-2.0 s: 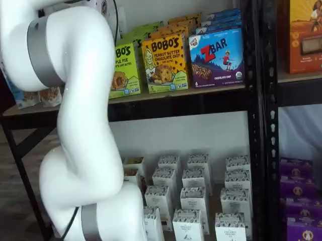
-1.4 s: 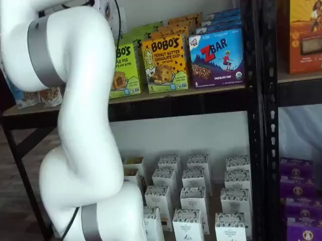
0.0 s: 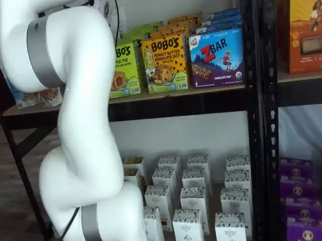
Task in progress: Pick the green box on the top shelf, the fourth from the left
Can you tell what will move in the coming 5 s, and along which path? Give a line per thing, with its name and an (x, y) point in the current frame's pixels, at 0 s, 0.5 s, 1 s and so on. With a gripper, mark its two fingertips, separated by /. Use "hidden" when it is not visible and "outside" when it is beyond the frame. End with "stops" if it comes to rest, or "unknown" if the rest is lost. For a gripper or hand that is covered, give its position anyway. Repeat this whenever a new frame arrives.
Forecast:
white gripper with black fingers: (99, 58)/(104, 52) (101, 55)/(106, 49) (104, 53)/(109, 47) (107, 53)/(112, 47) (109, 53)/(114, 48) (111, 54)/(116, 48) (113, 55)/(118, 49) (115, 56)/(119, 51) (116, 58)/(121, 53) (116, 60)/(121, 54) (116, 61)/(121, 56)

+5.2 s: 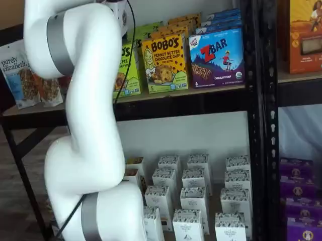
green Bobo's apple pie box: (119, 70) (119, 70) (119, 70) (120, 70) (120, 70) (120, 69) (119, 68) (118, 68) (116, 69) (115, 72) (114, 76)
white gripper with black fingers: (116, 62)/(121, 56) (117, 62)/(121, 57) (118, 62)/(121, 58) (118, 61)/(121, 58) (118, 61)/(121, 58) (118, 61)/(121, 58) (117, 59)/(119, 56) (115, 59)/(118, 56) (114, 60)/(117, 57) (112, 63)/(115, 60) (112, 67)/(115, 63)

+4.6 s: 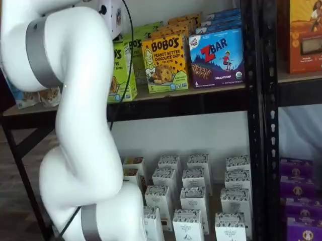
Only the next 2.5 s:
green Bobo's apple pie box: (114, 72) (114, 76) (116, 81) (119, 84) (123, 88) (127, 91)
white gripper with black fingers: (111, 64)/(114, 60) (112, 68)/(115, 64) (113, 72)/(116, 68) (117, 76)/(120, 72) (122, 80)/(124, 76) (126, 84)/(129, 79)

